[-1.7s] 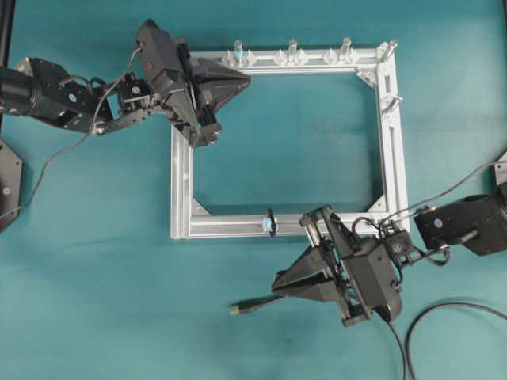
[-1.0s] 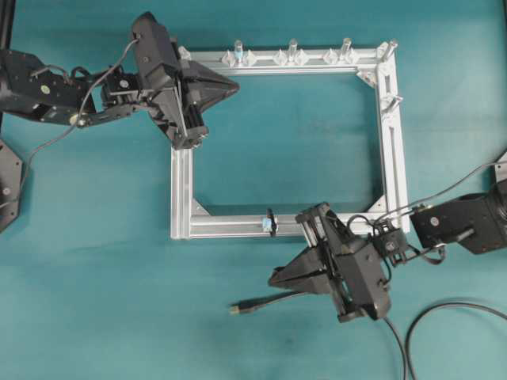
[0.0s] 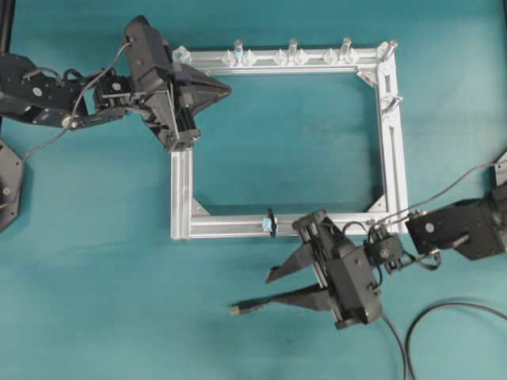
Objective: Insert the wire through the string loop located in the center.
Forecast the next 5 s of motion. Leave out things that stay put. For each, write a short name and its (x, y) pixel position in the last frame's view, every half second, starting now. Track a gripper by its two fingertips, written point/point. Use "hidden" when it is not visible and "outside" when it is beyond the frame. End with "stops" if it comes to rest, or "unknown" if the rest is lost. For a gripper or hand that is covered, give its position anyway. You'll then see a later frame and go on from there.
black wire with USB plug: (382, 315) (382, 315) (382, 315) (382, 315) (381, 316) (381, 316) (386, 315) (398, 313) (412, 311) (421, 306) (418, 292)
robot's right gripper: (278, 310)/(267, 284) (275, 317)/(264, 292) (272, 317)/(262, 294) (276, 316)/(266, 292) (276, 306)/(274, 300) (277, 307)/(274, 301) (279, 306)/(276, 300) (296, 299)/(293, 293) (314, 292)/(311, 285) (327, 282)/(324, 275) (326, 237)/(324, 230)

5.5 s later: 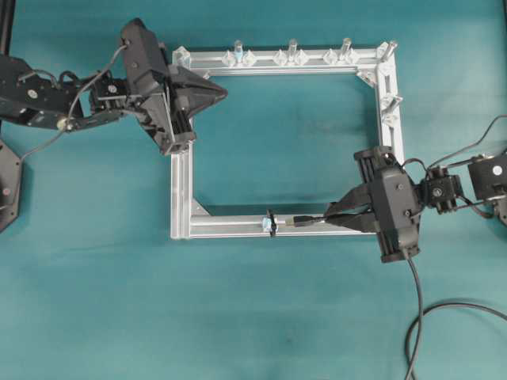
black wire with USB plug: (417, 283) (417, 283) (410, 284) (394, 285) (384, 285) stops
robot's left gripper: (223, 91)/(225, 96) (216, 90)/(218, 95) (216, 90)/(217, 95) (216, 91)/(217, 95) (212, 93)/(214, 98) (213, 95)/(214, 99) (221, 148)/(222, 153) (221, 197)/(221, 202) (235, 206)/(235, 211) (245, 191)/(241, 246) (255, 198)/(251, 252)
robot's right gripper: (328, 224)/(326, 217) (327, 224)/(326, 217) (319, 225)/(318, 218) (291, 225)/(290, 218) (278, 224)/(277, 217) stops

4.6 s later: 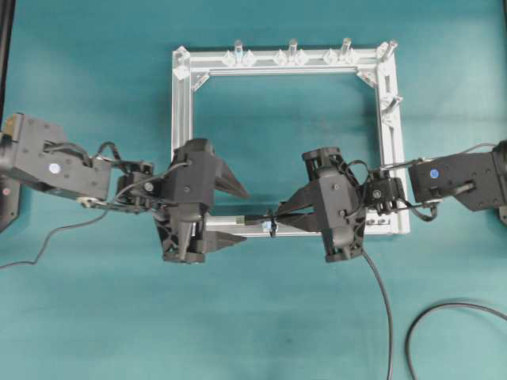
black wire with USB plug: (382, 285) (382, 285) (382, 285) (382, 285) (382, 285) (382, 285) (381, 285) (375, 285) (356, 285) (331, 286) (315, 286)
robot's left gripper: (248, 192)/(244, 247) (254, 200)/(250, 252) (253, 199)/(251, 248) (255, 214)/(254, 230) (254, 214)/(253, 230) (254, 214)/(253, 229) (252, 214)/(251, 230) (250, 212)/(249, 228) (222, 209)/(221, 225) (193, 206)/(192, 222) (159, 202)/(159, 218)
robot's right gripper: (276, 223)/(275, 217) (276, 223)/(275, 217) (276, 223)/(275, 217) (275, 223)/(274, 217) (276, 223)/(275, 217) (278, 222)/(277, 216) (281, 239)/(275, 196) (294, 236)/(287, 194) (299, 237)/(292, 194) stops

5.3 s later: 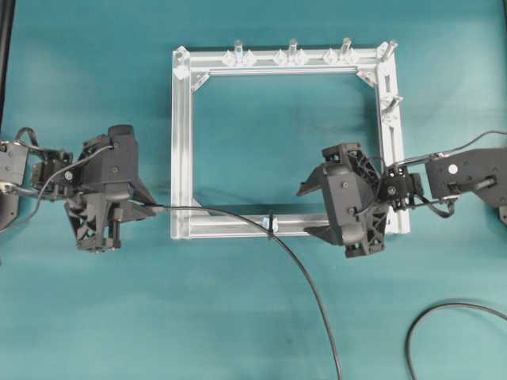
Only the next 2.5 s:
black wire with USB plug: (312, 285) (309, 284) (312, 284) (324, 283) stops
robot's left gripper: (151, 202)/(151, 217) (138, 202)/(138, 217) (142, 202)/(142, 217) (144, 189)/(143, 230) (150, 173)/(148, 218) (134, 146)/(133, 191)
robot's right gripper: (302, 236)/(296, 194) (302, 236)/(296, 194) (302, 236)/(296, 194) (302, 236)/(296, 194) (307, 215)/(302, 170) (327, 208)/(322, 161)

